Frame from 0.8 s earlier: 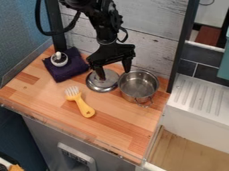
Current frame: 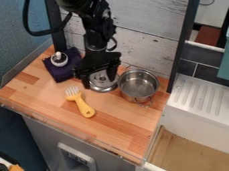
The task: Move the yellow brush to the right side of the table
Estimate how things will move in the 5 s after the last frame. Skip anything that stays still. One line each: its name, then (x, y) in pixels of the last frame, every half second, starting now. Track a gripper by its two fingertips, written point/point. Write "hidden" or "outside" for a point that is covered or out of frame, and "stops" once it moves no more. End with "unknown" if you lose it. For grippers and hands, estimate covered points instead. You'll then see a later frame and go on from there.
yellow brush: (80, 102) (80, 102) (80, 102) (81, 101) (83, 95) (88, 86) (108, 87) (126, 106) (134, 122) (134, 127) (132, 128)
black robot gripper: (87, 88)/(112, 80) (70, 103)/(92, 91) (68, 107)/(88, 97) (72, 107)/(89, 99) (76, 101)/(89, 96) (82, 93)/(93, 90) (101, 94)/(114, 92) (119, 112)/(132, 112) (128, 126)/(141, 128) (124, 130)/(141, 133) (118, 131)/(141, 135)

